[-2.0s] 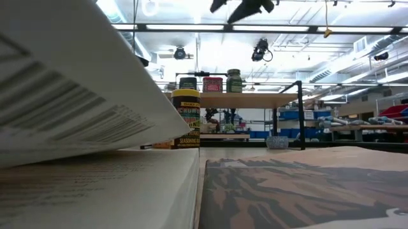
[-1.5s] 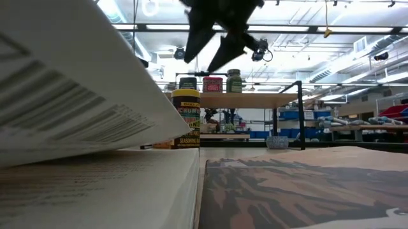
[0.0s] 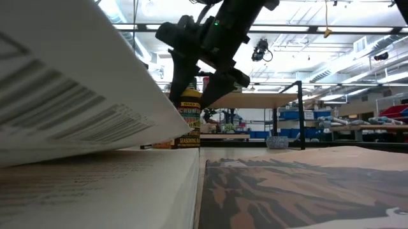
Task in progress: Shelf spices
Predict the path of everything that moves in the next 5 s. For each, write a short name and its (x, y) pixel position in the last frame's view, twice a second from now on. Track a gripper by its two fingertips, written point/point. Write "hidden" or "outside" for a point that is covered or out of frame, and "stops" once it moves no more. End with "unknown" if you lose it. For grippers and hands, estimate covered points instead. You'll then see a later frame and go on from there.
yellow-lidded seasoning jar: (186, 122) (186, 122) (173, 103) (193, 44) (228, 32) (245, 29) (235, 24) (237, 22) (238, 24) (245, 27) (249, 33)
robot's right gripper: (174, 100)/(199, 108) (175, 100)/(193, 106) (161, 80)/(180, 89) (183, 26)/(198, 31) (220, 19)/(234, 20) (237, 16)/(252, 16) (219, 6)/(231, 9) (234, 7)/(249, 8) (225, 9)/(237, 10) (240, 11)/(255, 11) (239, 23)/(252, 22)

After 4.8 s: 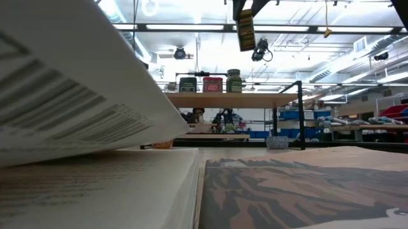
yellow-lidded seasoning jar: (245, 30) (254, 39) (258, 49) (258, 54) (257, 64) (256, 77) (256, 85) stops
robot's right gripper: (238, 19)/(251, 18) (248, 27)/(262, 27) (250, 39)/(264, 39) (255, 47)/(268, 47) (250, 52)/(263, 54) (248, 68)/(261, 69) (248, 76)/(261, 77) (248, 76)/(262, 77) (246, 76)/(260, 76) (245, 60)/(260, 62) outside

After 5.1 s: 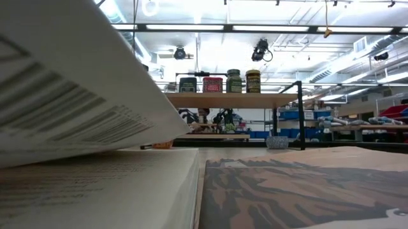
robot's left gripper: (148, 67)/(148, 67) (143, 43)/(143, 43) (115, 29)/(115, 28) (105, 33)/(105, 33) stops
robot's right gripper: outside outside outside (351, 6)/(351, 6) (355, 30)/(355, 30) (339, 9)/(339, 9) outside outside outside outside (307, 11)/(307, 11)

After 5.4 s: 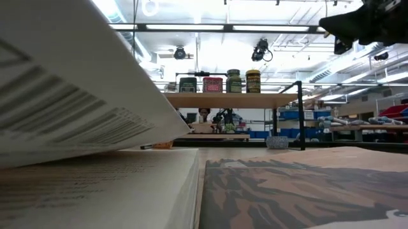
robot's left gripper: (105, 30)/(105, 30) (105, 32)/(105, 32) (105, 31)/(105, 31) (104, 27)/(104, 27) (104, 23)/(104, 23) (104, 31)/(104, 31) (104, 39)/(104, 39) (105, 51)/(105, 51) (105, 55)/(105, 55) (108, 61)/(108, 61) (112, 67)/(112, 67)
robot's right gripper: (319, 23)/(319, 23) (327, 25)/(327, 25) (324, 38)/(324, 38) (320, 48)/(320, 48) (316, 53)/(316, 53) (314, 57)/(314, 57) (315, 57)/(315, 57) (315, 58)/(315, 58) (319, 60)/(319, 60) (322, 61)/(322, 61) (323, 62)/(322, 62)

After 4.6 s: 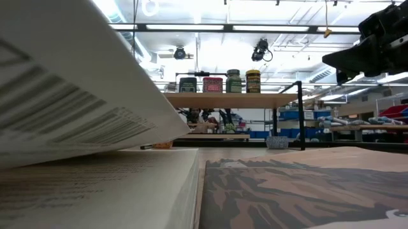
robot's left gripper: (109, 63)/(109, 63) (112, 67)/(112, 67) (113, 68)/(113, 67) (115, 70)/(115, 70) (114, 72)/(114, 72) (114, 72)/(114, 72) (114, 72)/(114, 72) (114, 72)/(114, 72) (115, 63)/(115, 63) stops
robot's right gripper: (322, 62)/(322, 62) (321, 63)/(321, 64) (323, 65)/(323, 65) (320, 66)/(320, 66) (324, 53)/(324, 53) (327, 55)/(327, 55) (325, 56)/(325, 57) (322, 59)/(322, 59) stops

